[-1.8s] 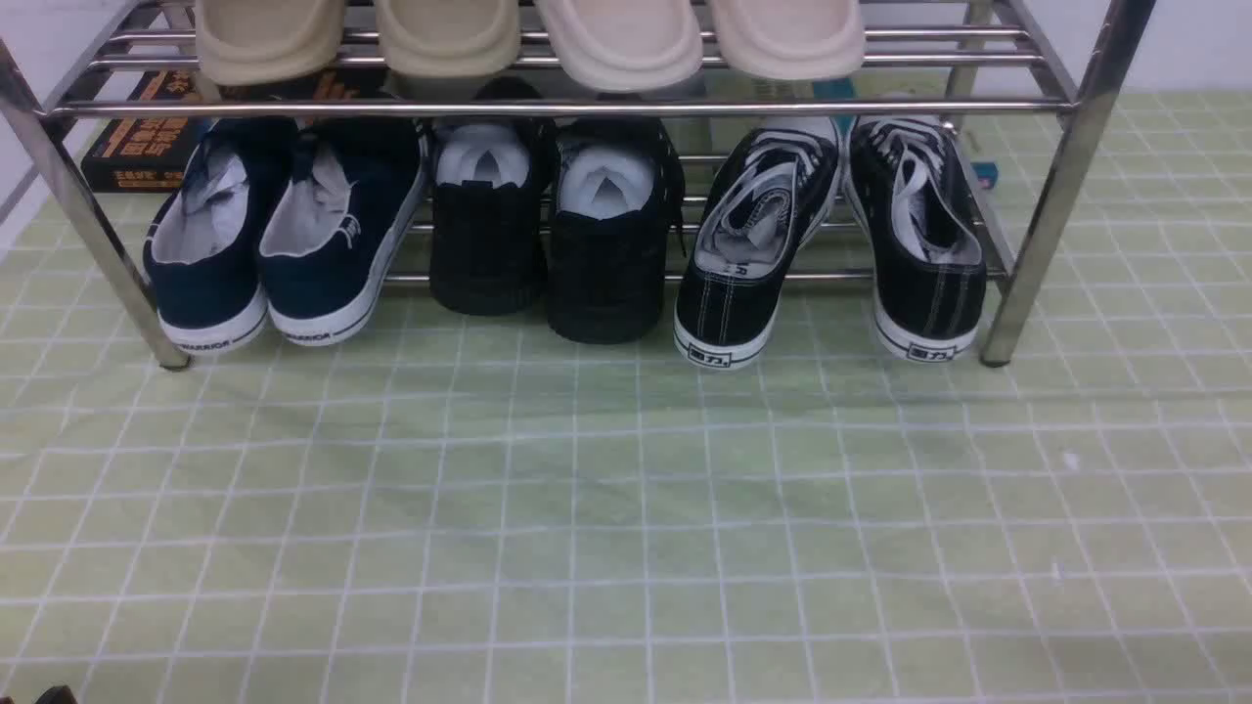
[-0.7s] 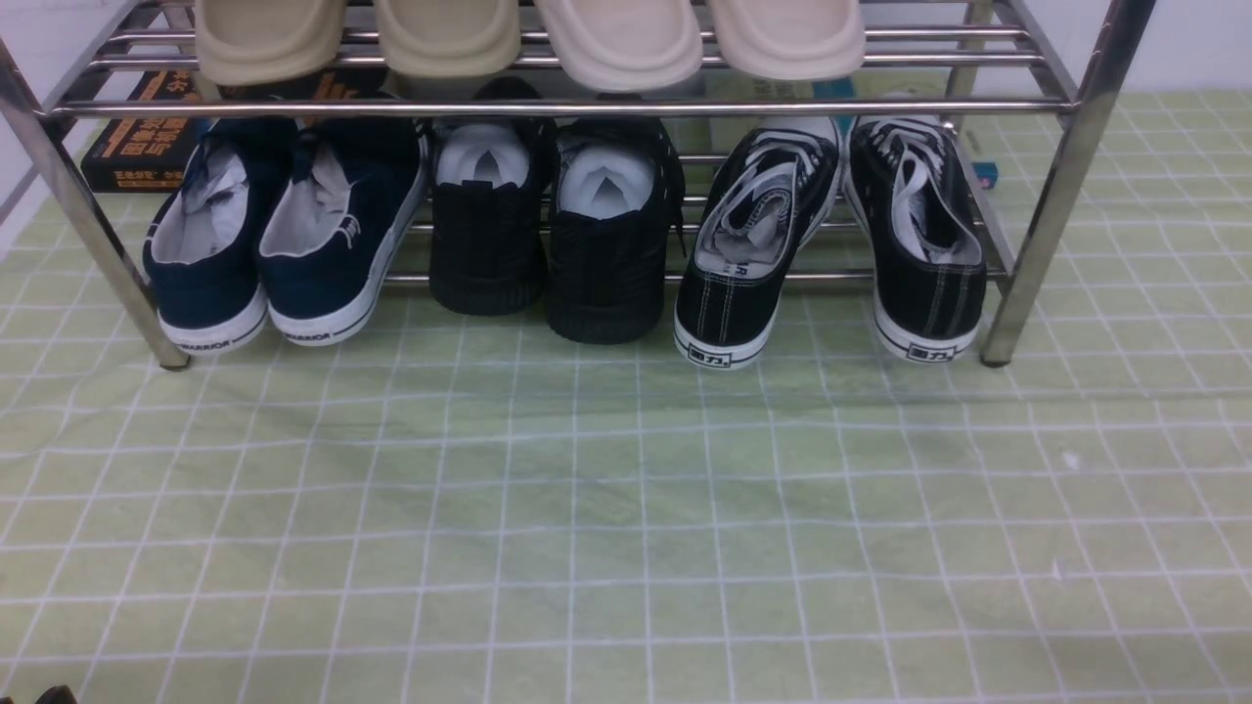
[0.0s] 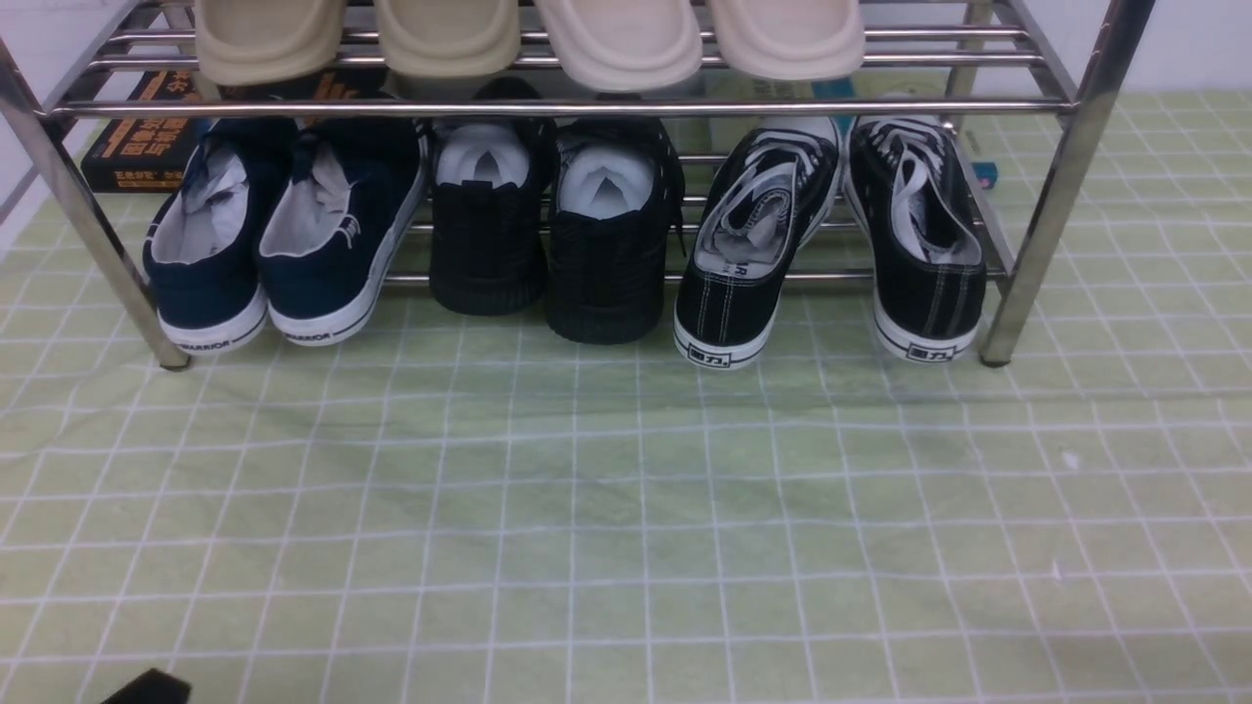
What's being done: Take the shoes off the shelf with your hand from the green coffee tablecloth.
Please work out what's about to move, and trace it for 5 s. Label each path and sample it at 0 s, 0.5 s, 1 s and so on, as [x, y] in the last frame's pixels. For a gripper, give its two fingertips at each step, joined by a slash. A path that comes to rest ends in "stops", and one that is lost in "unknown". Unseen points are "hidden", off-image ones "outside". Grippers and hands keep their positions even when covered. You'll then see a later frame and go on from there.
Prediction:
robot's left gripper: outside/[165, 693] [119, 675]/[119, 645] [34, 604]/[36, 602] [195, 309]/[259, 275] [375, 216]/[437, 167] [413, 236]/[454, 173] [426, 243]/[457, 177] [423, 216]/[451, 148] [437, 246]/[457, 190] [452, 216]/[454, 211] [462, 219]/[465, 215]

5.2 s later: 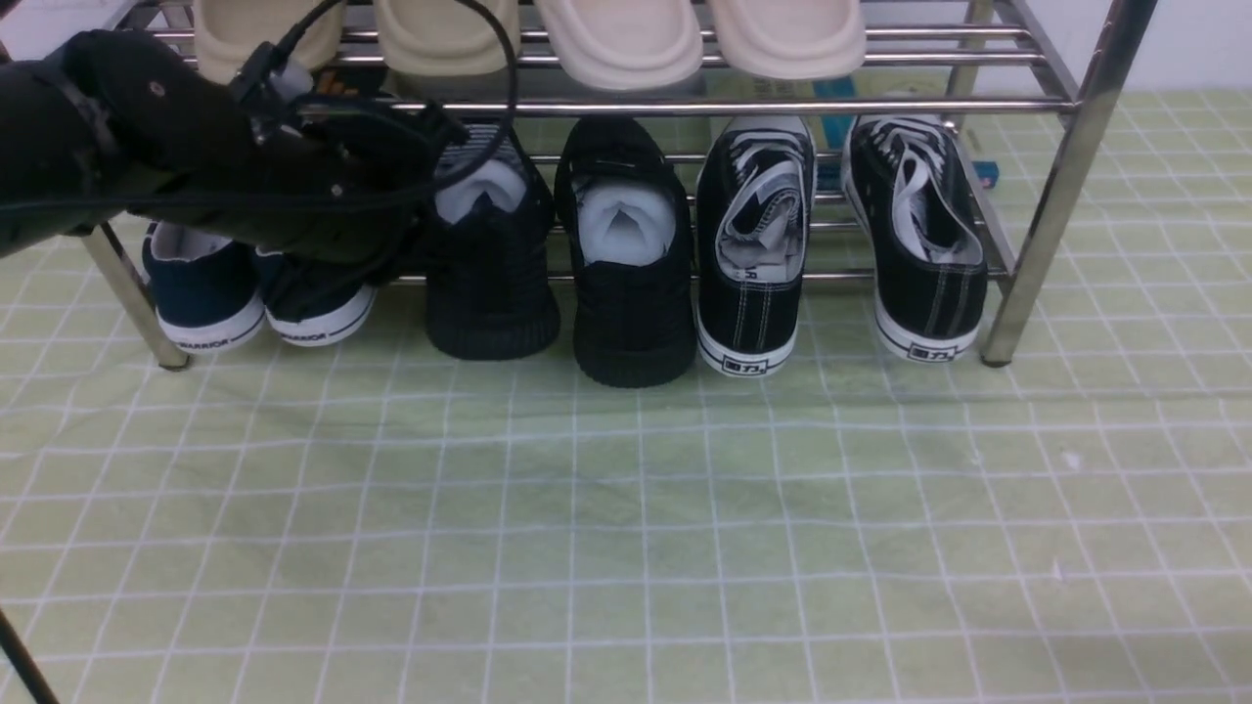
black knit sneaker: [493, 237] [477, 264] [408, 360] [339, 456] [368, 442] [421, 445] [458, 505] [449, 529] [442, 548] stops
robot's left gripper: [453, 248]/[456, 244] [428, 257]/[433, 253] [353, 229]/[359, 226] [232, 394]/[238, 390] [299, 379]/[304, 374] [340, 419]/[346, 414] [390, 519]/[408, 509] [328, 554]/[390, 535] [249, 508]/[249, 508] [245, 521]/[245, 521] [240, 530]/[242, 530]

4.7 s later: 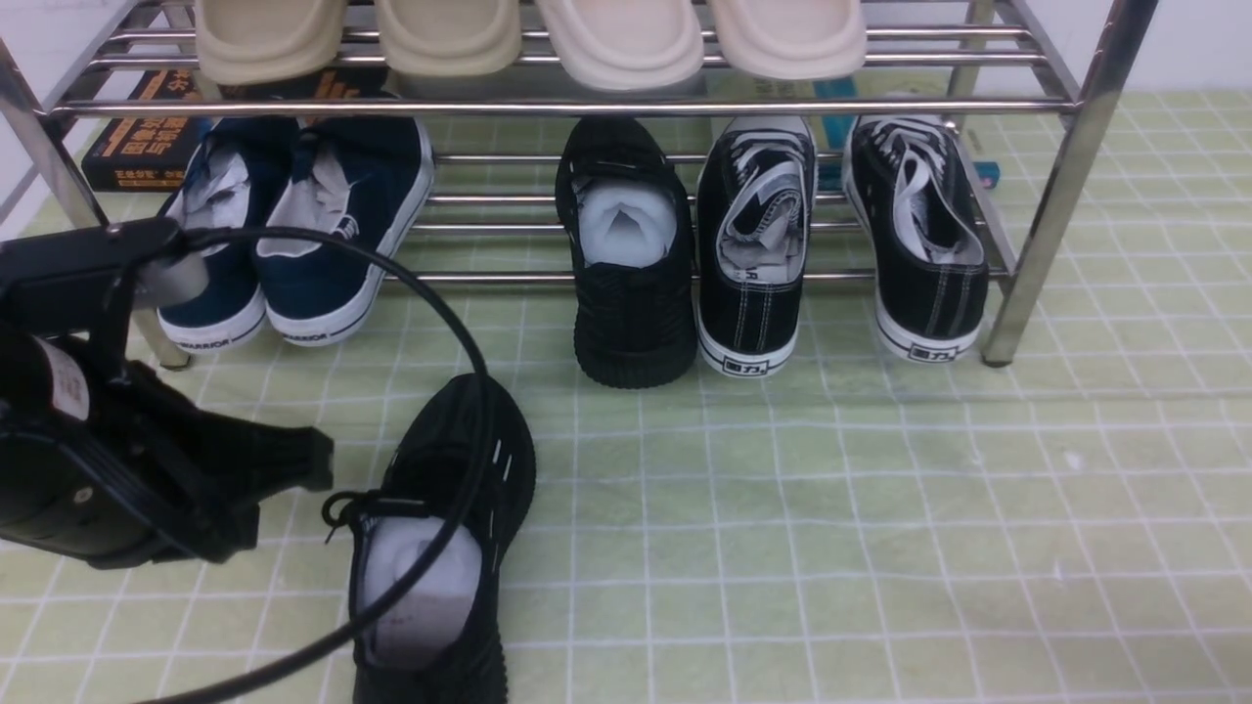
black knit sneaker: [628, 252] [628, 252] [628, 252] [628, 252] [628, 252] [629, 257] [632, 272] [643, 340] [659, 491] [633, 502] [624, 517]
robot's left gripper: [242, 528]/[243, 528] [238, 533]/[242, 532] [238, 532]/[242, 532] [231, 540]/[243, 538] [193, 570]/[252, 562] [191, 571]/[253, 563] [187, 579]/[249, 570] [180, 586]/[243, 578] [174, 583]/[237, 575] stops
robot's right gripper: outside outside [885, 474]/[885, 474] [619, 324]/[652, 309] [516, 262]/[584, 229] [534, 269]/[591, 247] [569, 256]/[569, 255] [560, 305]/[561, 305] [623, 454]/[625, 453] [593, 515]/[596, 514] [537, 563]/[565, 560]

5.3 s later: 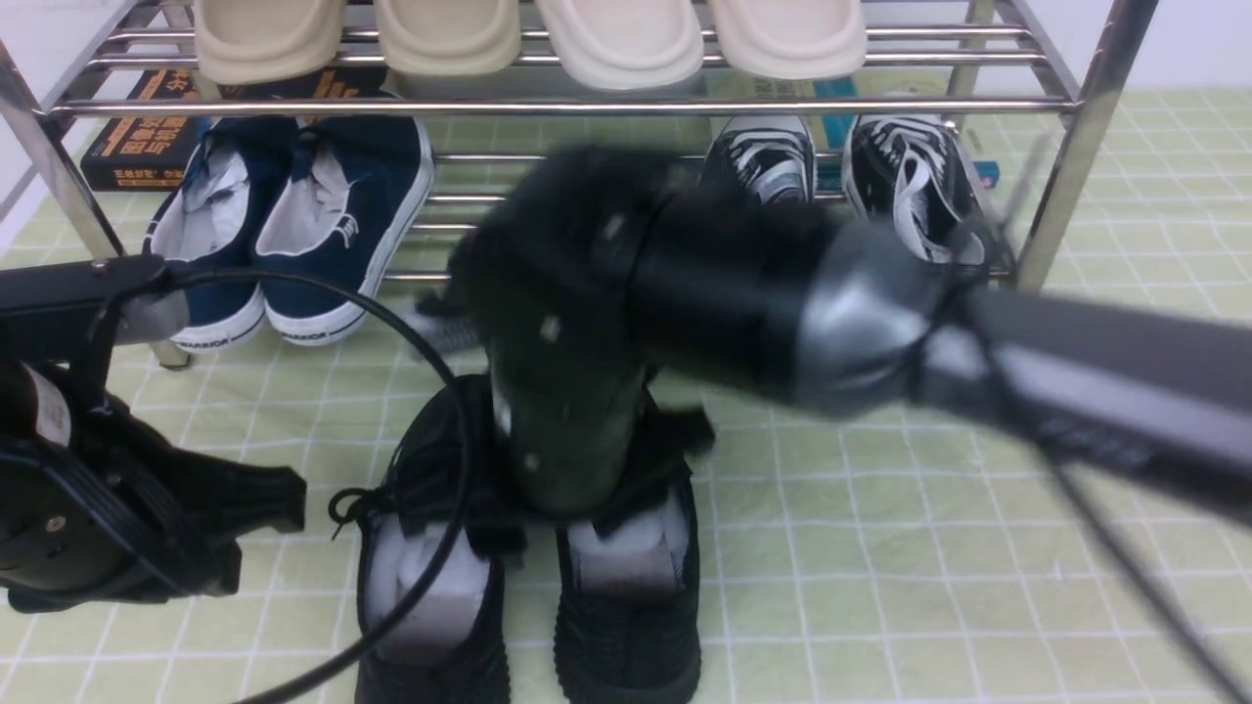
robot's left gripper: [170, 578]/[230, 571] [169, 578]/[229, 571] [169, 579]/[228, 572] [168, 573]/[209, 569] [143, 575]/[157, 574] [127, 572]/[128, 572] [141, 551]/[144, 551] [62, 501]/[66, 501] outside outside [70, 517]/[74, 518]
robot's right gripper: [511, 551]/[590, 531] [673, 362]/[707, 344] [1115, 538]/[1115, 538] [1110, 590]/[1111, 589] [1116, 602]/[1116, 600] [1201, 521]/[1205, 517] outside outside outside outside outside

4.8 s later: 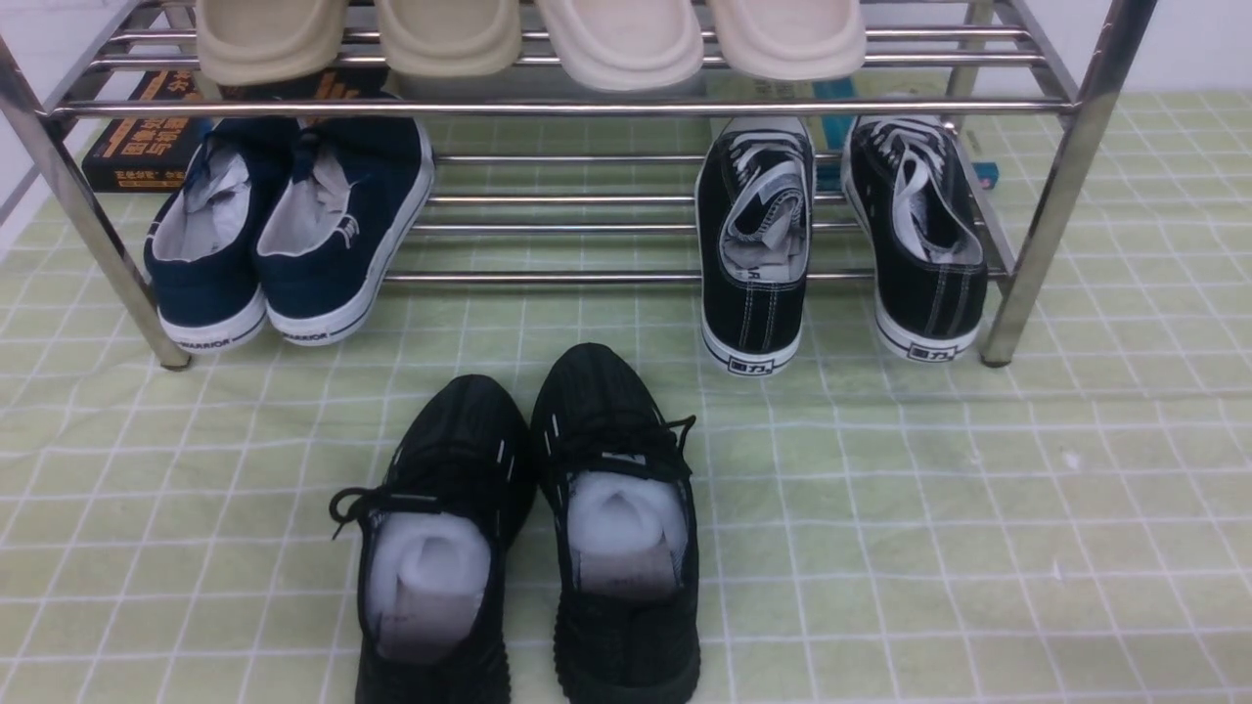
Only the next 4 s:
robot's left gripper: outside [145, 502]/[150, 503] [141, 640]/[148, 641] outside outside outside stops

